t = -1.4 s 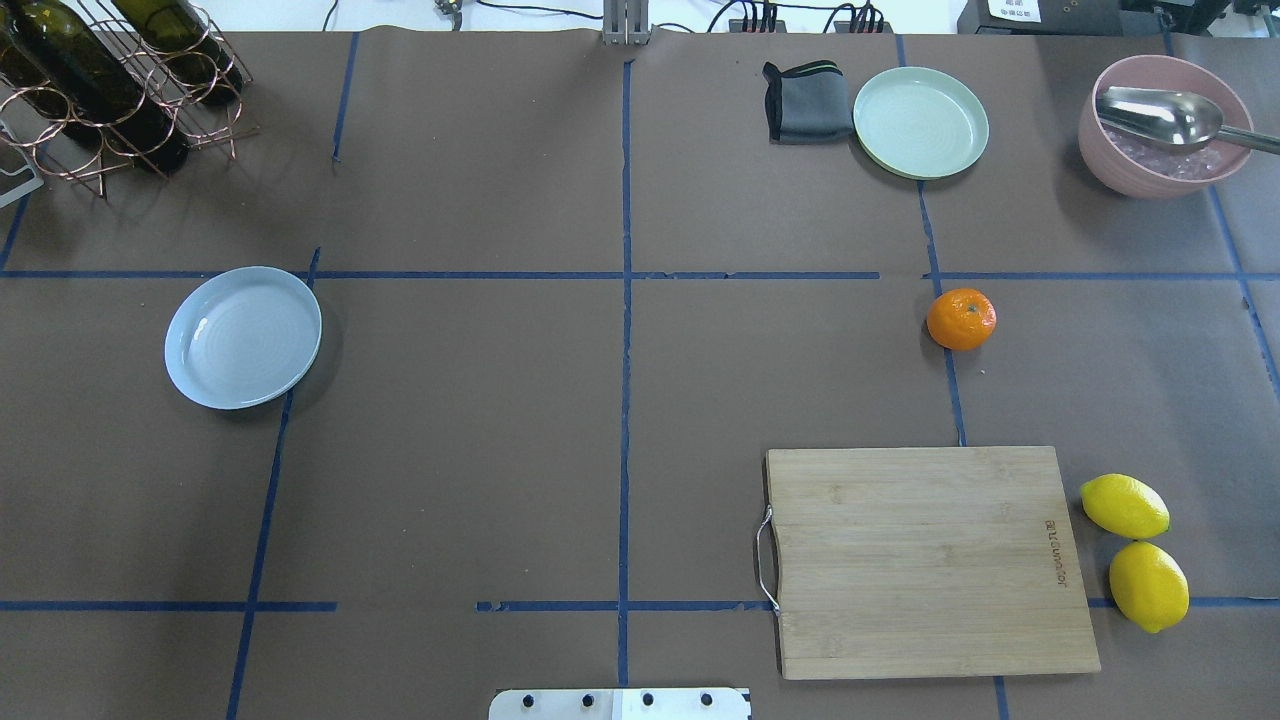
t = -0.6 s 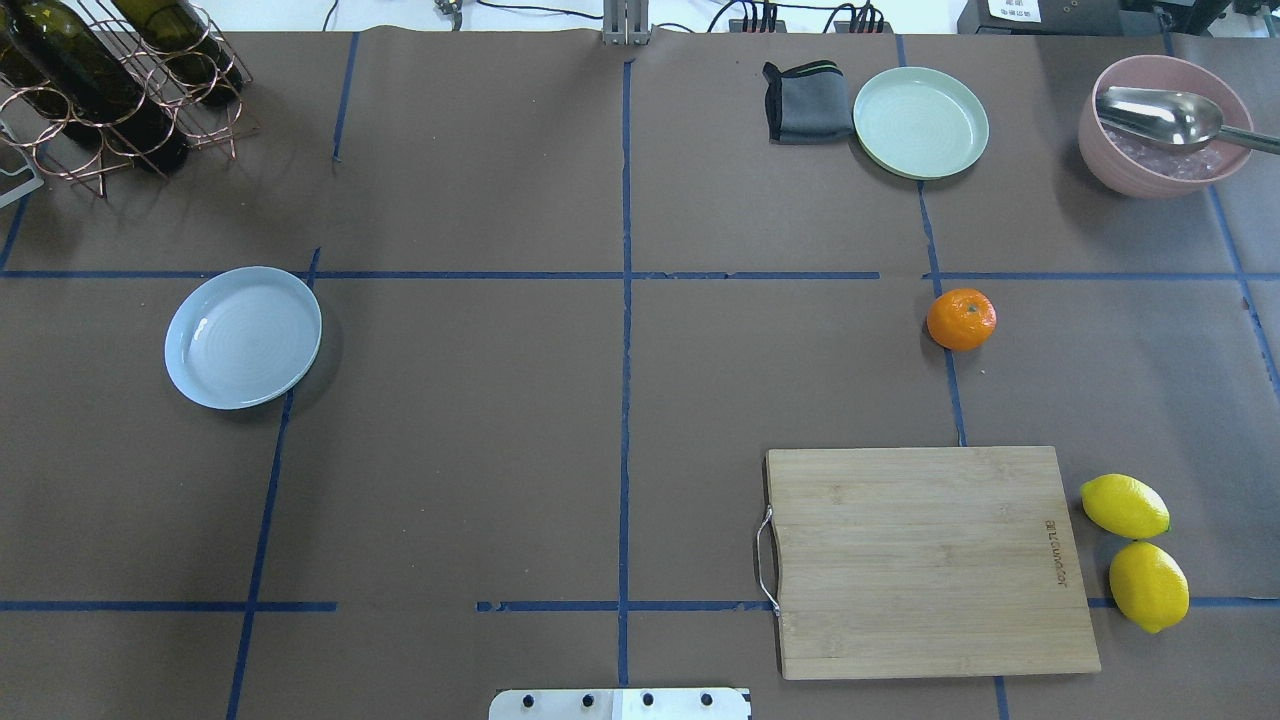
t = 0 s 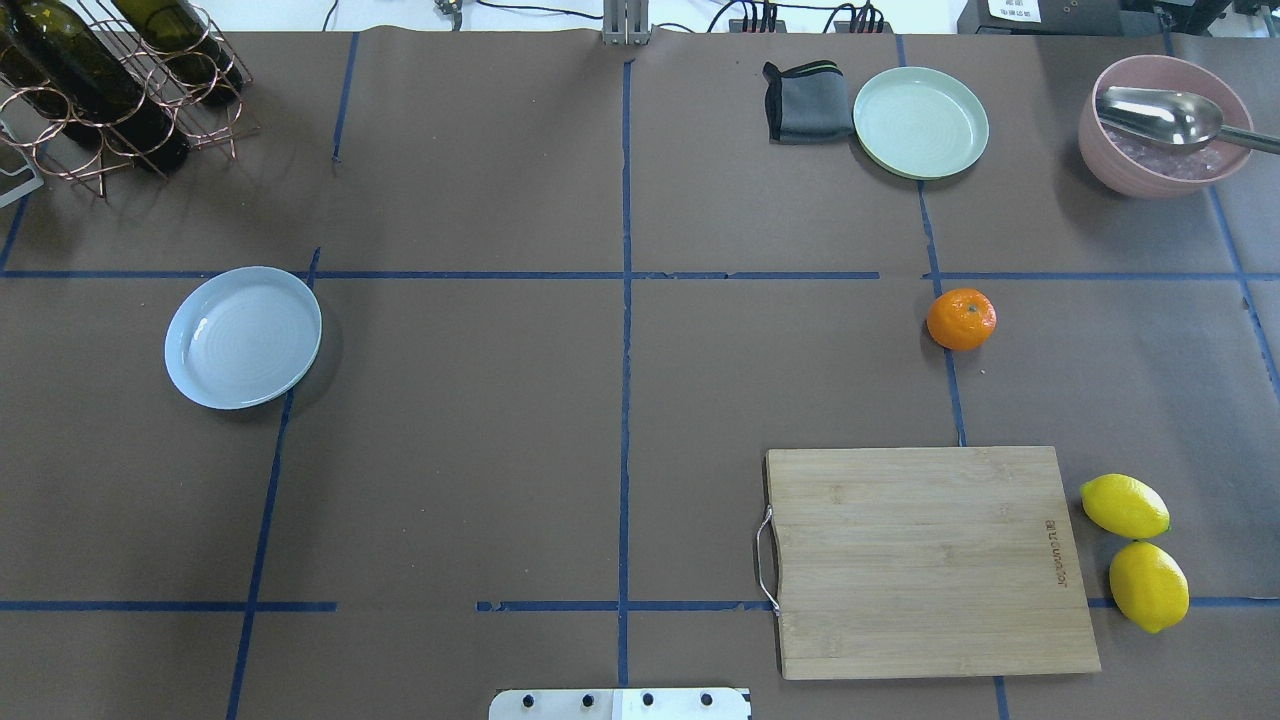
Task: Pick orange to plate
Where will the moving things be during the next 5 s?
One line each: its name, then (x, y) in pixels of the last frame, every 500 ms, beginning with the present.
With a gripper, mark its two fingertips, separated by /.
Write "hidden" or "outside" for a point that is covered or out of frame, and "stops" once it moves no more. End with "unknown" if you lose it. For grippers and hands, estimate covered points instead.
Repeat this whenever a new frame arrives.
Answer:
light blue plate: (244, 338) (244, 338) (244, 338) (246, 336) (249, 334) (258, 330) (300, 313) (415, 294) (558, 274) (607, 318) (622, 330)
robot's left gripper: outside outside (16, 264)/(69, 293) (139, 326)/(169, 327) (174, 322)/(202, 321) (199, 325)/(209, 324) (231, 311)/(233, 311) (369, 242)/(370, 242) (512, 275)/(513, 275) (553, 310)/(556, 310) (548, 306)/(571, 310)

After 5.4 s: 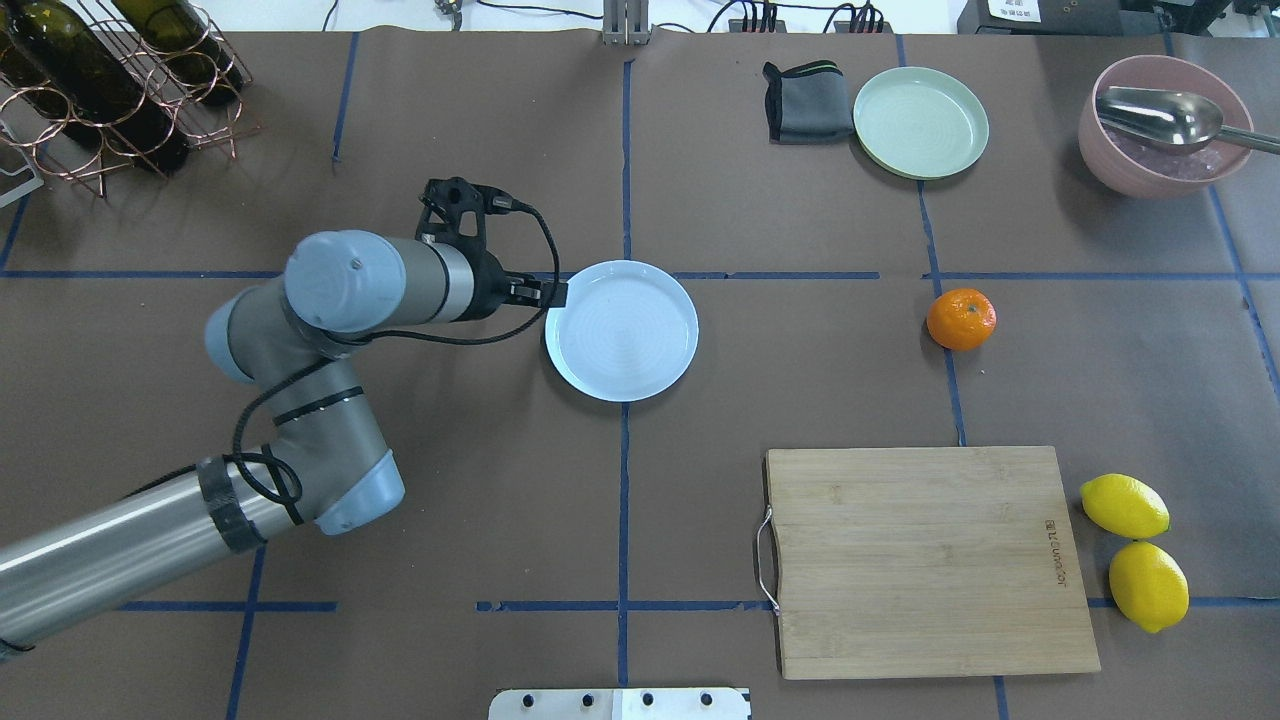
orange: (962, 320) (962, 320) (962, 320) (962, 320) (962, 320) (962, 320) (962, 320) (962, 320) (939, 311) (852, 285) (711, 300)
robot's left gripper: (480, 268)/(540, 285) (233, 174)/(298, 209) outside outside outside stops
robot's right gripper: outside (1185, 230)/(1249, 215) (1093, 224)/(1155, 209) (1061, 239)/(1122, 223) (996, 284)/(1062, 266) (925, 305)/(991, 287) (926, 310)/(992, 292) (929, 322)/(995, 303) (915, 317)/(967, 302) (791, 282)/(847, 273) (627, 297)/(685, 297)

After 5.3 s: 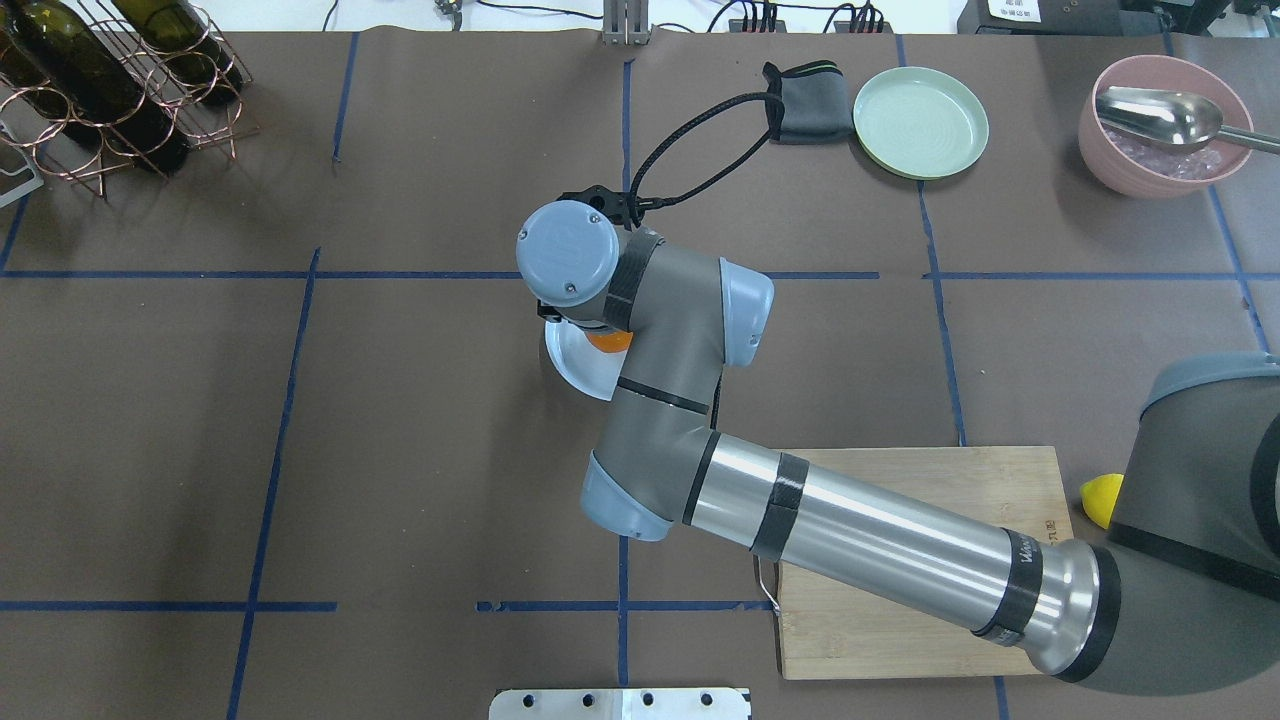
robot's right gripper: (592, 316)/(648, 317) (602, 321)/(656, 321) (591, 316)/(660, 317) (633, 246)/(708, 245) (889, 164)/(974, 142) (1148, 165)/(1225, 128) outside outside outside stops

